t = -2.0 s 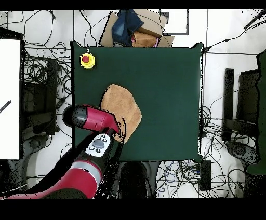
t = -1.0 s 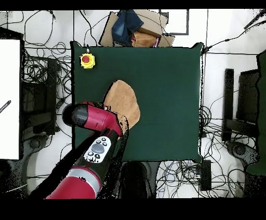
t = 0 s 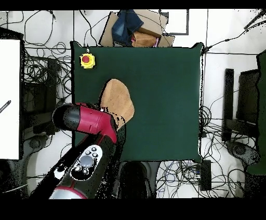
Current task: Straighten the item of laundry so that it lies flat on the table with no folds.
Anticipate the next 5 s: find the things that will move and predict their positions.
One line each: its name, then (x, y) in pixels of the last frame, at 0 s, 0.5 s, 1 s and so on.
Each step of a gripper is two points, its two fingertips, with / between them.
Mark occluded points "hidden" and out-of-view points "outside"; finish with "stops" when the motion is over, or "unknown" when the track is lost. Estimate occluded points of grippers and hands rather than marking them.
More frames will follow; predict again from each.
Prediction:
tan towel: (113, 108) (108, 106) (107, 105) (118, 104) (146, 106) (150, 108) (135, 107) (130, 112) (136, 114) (153, 115) (157, 116)
gripper: (100, 109)/(101, 109) (100, 108)/(100, 108) (101, 108)/(101, 108) (112, 107)/(112, 107) (145, 112)/(145, 112) (148, 115)/(148, 115) (133, 112)/(133, 112) (129, 117)/(129, 117) (140, 120)/(140, 120) (159, 121)/(159, 121) (161, 123)/(162, 123)

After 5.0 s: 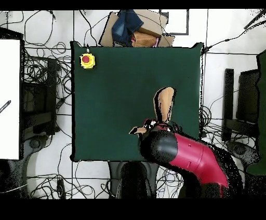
tan towel: (158, 116) (153, 118) (148, 117) (148, 118) (143, 119) (139, 122) (135, 124) (133, 124) (133, 123) (132, 122) (132, 120)
gripper: (162, 123)/(162, 123) (157, 125)/(157, 125) (149, 122)/(149, 122) (147, 123)/(147, 123) (137, 125)/(137, 125) (123, 128)/(123, 128) (120, 131)/(120, 131) (116, 129)/(116, 129) (114, 127)/(114, 127) (115, 123)/(115, 123) (116, 116)/(116, 116)

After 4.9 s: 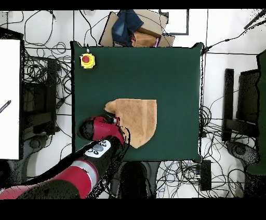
tan towel: (132, 121) (130, 116) (129, 115) (129, 115) (129, 115) (129, 115) (128, 115) (126, 115) stops
gripper: (116, 117)/(116, 117) (112, 111)/(112, 111) (110, 110)/(111, 110) (111, 110)/(111, 110) (111, 110)/(111, 110) (111, 110)/(111, 110) (111, 110)/(112, 110) (108, 109)/(115, 110) (111, 108)/(111, 108) (114, 107)/(114, 107) (121, 105)/(121, 105)

